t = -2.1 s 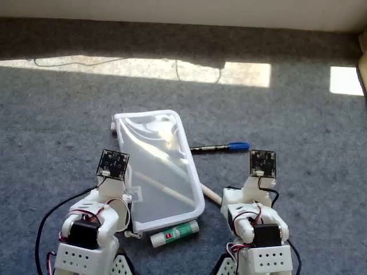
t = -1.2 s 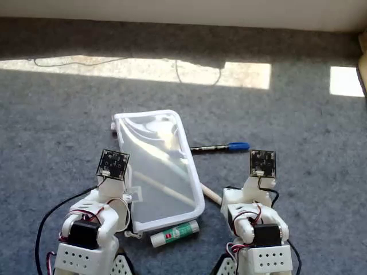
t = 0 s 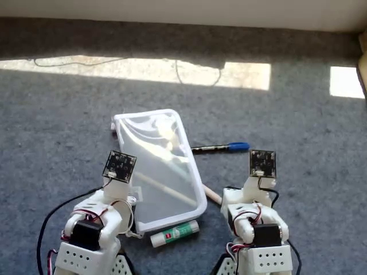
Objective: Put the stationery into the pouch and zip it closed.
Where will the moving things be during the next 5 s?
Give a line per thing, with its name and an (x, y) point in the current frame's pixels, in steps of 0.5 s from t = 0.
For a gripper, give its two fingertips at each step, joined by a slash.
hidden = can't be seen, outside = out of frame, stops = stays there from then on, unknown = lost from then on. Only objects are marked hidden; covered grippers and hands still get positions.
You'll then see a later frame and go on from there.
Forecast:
clear zipper pouch: (160, 170) (160, 170) (160, 170) (160, 170) (160, 170) (160, 170) (160, 170) (168, 156) (175, 135) (177, 128) (177, 128)
left gripper: (119, 198)/(123, 199) (106, 194)/(111, 194) (105, 181)/(109, 183) (106, 173)/(110, 176) (115, 184)/(118, 188) (123, 193)/(125, 201) (127, 199)/(131, 213) (131, 187)/(139, 207) (130, 164)/(146, 185) (118, 158)/(141, 175) (99, 151)/(123, 166)

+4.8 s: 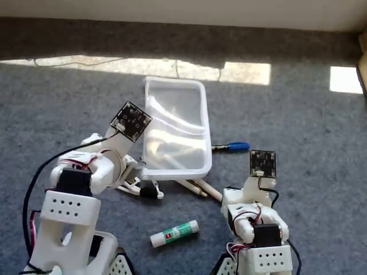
left gripper: (106, 153)/(130, 169) (89, 149)/(112, 161) (96, 155)/(106, 159) (101, 165)/(107, 168) (116, 183)/(120, 186) (130, 198)/(134, 201) (132, 201)/(136, 204) (137, 205)/(141, 208) (154, 210)/(157, 214) (132, 196)/(136, 199) (110, 182)/(115, 183)

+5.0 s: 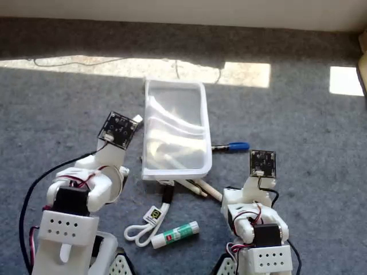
clear zipper pouch: (177, 129) (177, 129) (177, 129) (177, 129) (177, 129) (177, 129) (177, 129) (177, 129) (174, 128) (176, 124) (177, 121)
left gripper: (110, 182)/(115, 183) (99, 180)/(104, 181) (92, 179)/(98, 180) (90, 179)/(98, 180) (88, 180)/(97, 180) (87, 180)/(97, 180) (87, 180)/(97, 180) (87, 180)/(97, 180) (87, 180)/(97, 180) (86, 177)/(114, 171) (96, 173)/(135, 169)
right gripper: (228, 188)/(233, 187) (211, 182)/(216, 181) (191, 180)/(196, 178) (174, 185)/(181, 182) (164, 188)/(180, 183) (157, 191)/(179, 186) (159, 196)/(177, 192) (161, 196)/(172, 194) (155, 192)/(164, 191) (156, 184)/(164, 182) (157, 180)/(165, 177)

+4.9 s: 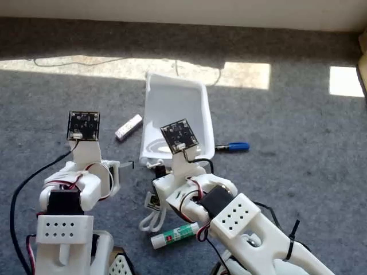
clear zipper pouch: (177, 121) (177, 121) (174, 119) (167, 118) (161, 116) (156, 114) (154, 113) (156, 113) (159, 112) (161, 116) (155, 123)
left gripper: (94, 173)/(134, 168) (104, 171)/(139, 170) (110, 168)/(134, 167) (113, 166)/(126, 166) (114, 166)/(123, 166) (113, 165)/(122, 165) (111, 164)/(119, 164) (108, 164)/(116, 164) (107, 162)/(115, 162) (107, 161)/(115, 161) (107, 156)/(114, 156)
right gripper: (157, 180)/(165, 177) (157, 179)/(165, 177) (157, 180)/(165, 177) (163, 176)/(171, 173) (177, 168)/(185, 165) (192, 161)/(201, 159) (203, 158)/(211, 157) (200, 159)/(208, 158) (192, 166)/(200, 163) (189, 176)/(197, 172) (186, 180)/(193, 174)

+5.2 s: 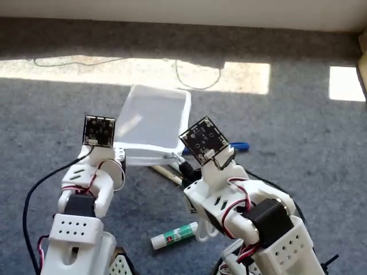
clear zipper pouch: (151, 126) (142, 131) (136, 126) (135, 121) (134, 119) (130, 111) (126, 104) (127, 109) (126, 112) (124, 114) (125, 115)
left gripper: (108, 153)/(114, 153) (99, 148)/(104, 148) (91, 143)/(96, 143) (89, 138)/(94, 138) (86, 134)/(92, 134) (81, 119)/(87, 119) (76, 112)/(82, 112) (80, 117)/(85, 117) (80, 120)/(86, 120) (78, 122)/(84, 122) (79, 125)/(85, 124)
right gripper: (184, 181)/(192, 174) (187, 183)/(200, 166) (203, 170)/(210, 156) (206, 166)/(212, 154) (207, 165)/(214, 153) (209, 162)/(218, 151) (212, 150)/(222, 145) (221, 142)/(234, 142) (226, 140)/(240, 147) (230, 140)/(243, 152) (232, 142)/(242, 153)

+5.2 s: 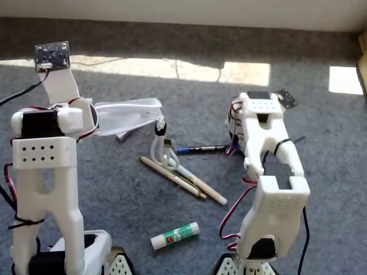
clear zipper pouch: (125, 116) (125, 116) (125, 116) (124, 115) (123, 113) (123, 113) (122, 111) (120, 104) (124, 98) stops
blue-capped marker: (213, 149) (214, 148) (217, 145) (217, 133) (204, 120) (171, 104) (139, 90) (131, 71) (127, 72) (128, 84) (129, 96)
left gripper: (79, 125)/(85, 125) (79, 125)/(85, 125) (79, 125)/(85, 125) (79, 124)/(84, 123) (77, 121)/(83, 121) (77, 121)/(83, 120) (76, 119)/(82, 118) (73, 111)/(79, 111) (77, 103)/(83, 103) stops
right gripper: (233, 142)/(241, 154) (234, 136)/(241, 145) (235, 124)/(241, 133) (231, 109)/(239, 115) (207, 84)/(218, 84) (166, 71)/(183, 66) (131, 60)/(152, 52) (125, 42)/(147, 33) (115, 50)/(132, 40) (118, 68)/(132, 59) (120, 87)/(132, 78)

